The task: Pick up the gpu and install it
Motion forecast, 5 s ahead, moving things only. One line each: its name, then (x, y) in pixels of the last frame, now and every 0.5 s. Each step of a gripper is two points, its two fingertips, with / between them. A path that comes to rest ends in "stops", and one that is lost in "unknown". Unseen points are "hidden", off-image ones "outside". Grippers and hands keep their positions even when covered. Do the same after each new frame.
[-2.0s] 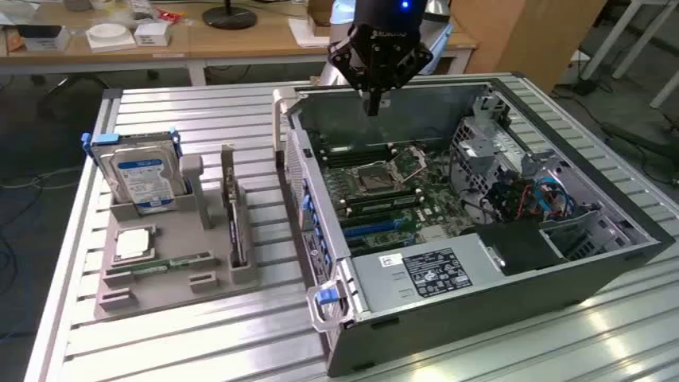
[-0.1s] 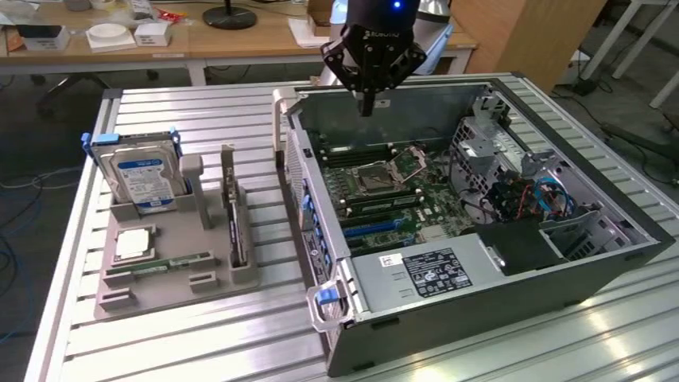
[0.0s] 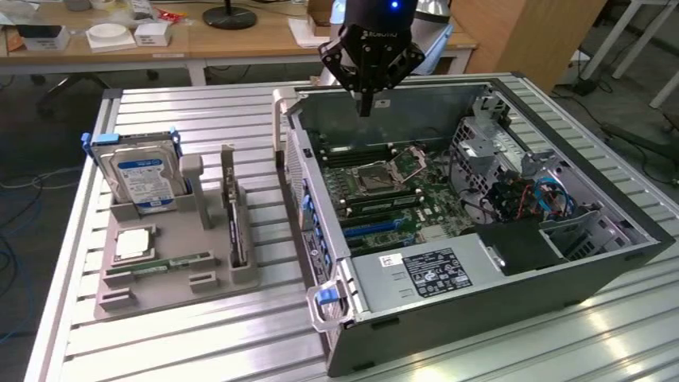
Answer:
gripper: (361, 114)/(361, 114) (357, 115)/(356, 115) (351, 115)/(351, 115) (346, 116)/(346, 116) (341, 117)/(341, 117) (338, 117)/(338, 117) (335, 117)/(335, 117) (332, 118)/(332, 118) (329, 118)/(329, 118) (325, 118)/(325, 118) (322, 119)/(322, 119)

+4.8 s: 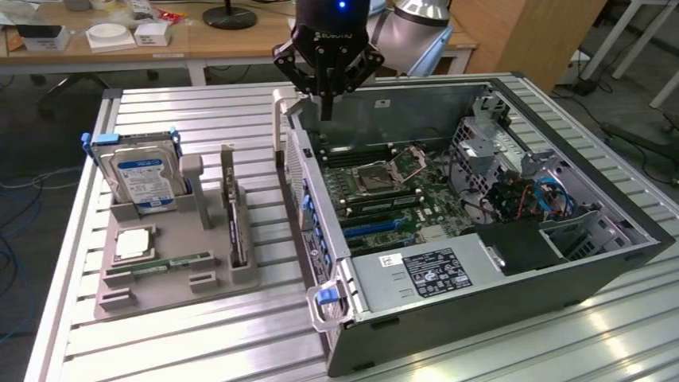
gripper: (323, 119)/(323, 119) (319, 119)/(319, 119) (314, 119)/(314, 119) (309, 120)/(309, 120) (305, 121)/(305, 121) (300, 121)/(300, 121) (294, 122)/(293, 122) (287, 123)/(287, 123) (280, 124)/(280, 124) (275, 125)/(275, 125) (272, 126)/(272, 126)

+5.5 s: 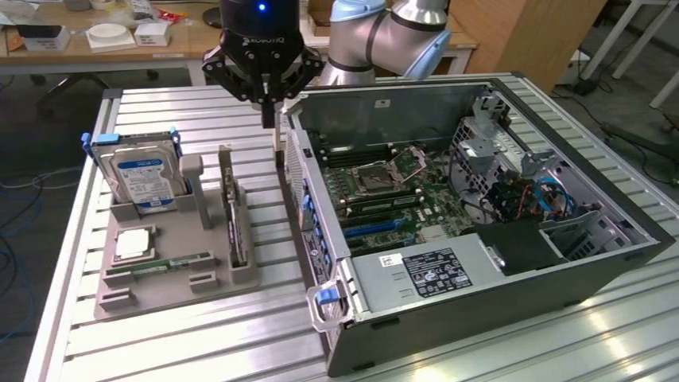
gripper: (267, 127)/(267, 127) (262, 127)/(262, 127) (257, 128)/(257, 128) (251, 129)/(251, 129) (243, 131)/(243, 131) (234, 132)/(233, 132) (224, 134)/(224, 134) (216, 135)/(216, 135) (209, 136)/(209, 136) stops

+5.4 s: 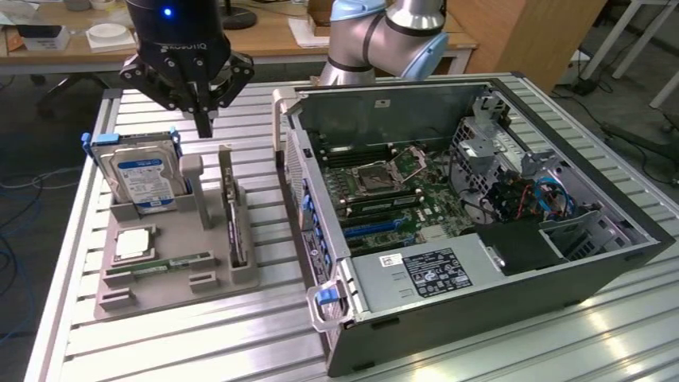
gripper: (207, 137)/(207, 137) (215, 136)/(199, 137) (222, 135)/(190, 137) (224, 134)/(187, 139) (225, 138)/(188, 143) (226, 144)/(189, 149) (227, 150)/(191, 155) (228, 158)/(192, 163) (229, 163)/(194, 168) (230, 169)/(195, 174) (231, 174)/(196, 180)

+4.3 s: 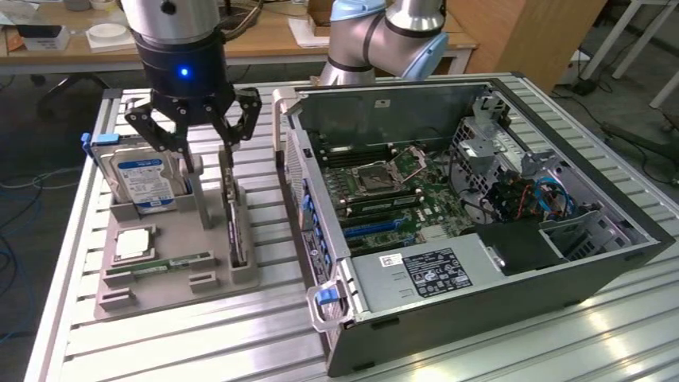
gripper: (229, 166)/(194, 171) (230, 172)/(196, 178) (231, 177)/(197, 183) (232, 182)/(199, 188) (237, 185)/(204, 190) (239, 190)/(206, 195) (241, 194)/(208, 200) (242, 199)/(210, 204) (243, 203)/(212, 208) (245, 206)/(214, 212) (246, 210)/(215, 216)

